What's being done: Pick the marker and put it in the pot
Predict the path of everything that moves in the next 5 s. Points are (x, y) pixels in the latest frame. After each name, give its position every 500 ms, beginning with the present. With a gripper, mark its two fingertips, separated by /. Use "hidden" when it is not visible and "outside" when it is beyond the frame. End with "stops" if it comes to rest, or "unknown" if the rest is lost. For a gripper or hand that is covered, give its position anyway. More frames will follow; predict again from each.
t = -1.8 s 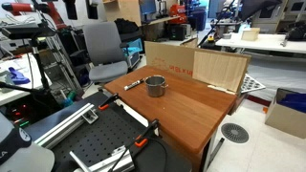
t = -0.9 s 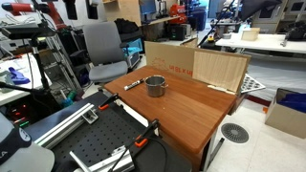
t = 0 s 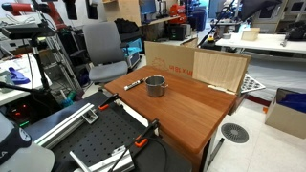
gripper: (93, 19)/(74, 20) (93, 19)/(74, 20) (98, 32)/(81, 28) (107, 51)/(91, 46) (115, 70)/(102, 63) (119, 80)/(107, 73) (126, 80)/(116, 73) (127, 85)/(118, 79) (130, 89)/(121, 84) (130, 90)/(125, 88) (129, 90)/(127, 89)

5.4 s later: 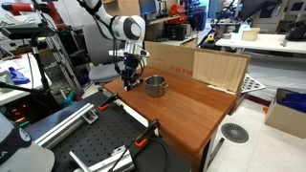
black and white marker: (134, 85) (130, 77) (120, 71) (115, 63) (118, 59) (124, 59) (132, 61) (139, 66) (144, 73) (149, 80) (153, 84)
gripper: (129, 89)/(126, 88) (125, 83)/(123, 82) (116, 75)/(113, 74) (108, 66)/(105, 64) (111, 64)/(107, 61) (119, 64)/(115, 60) (125, 65)/(122, 61) (133, 69)/(131, 65) (138, 77)/(136, 74) (141, 80)/(139, 77) (144, 81)/(139, 73)

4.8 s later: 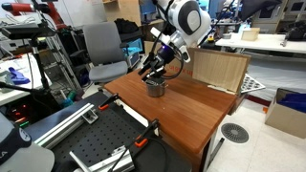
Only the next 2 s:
gripper: (143, 80)/(139, 75) (146, 81)/(139, 71) (147, 78)/(139, 67) (141, 62)/(130, 52) (131, 51)/(119, 44)

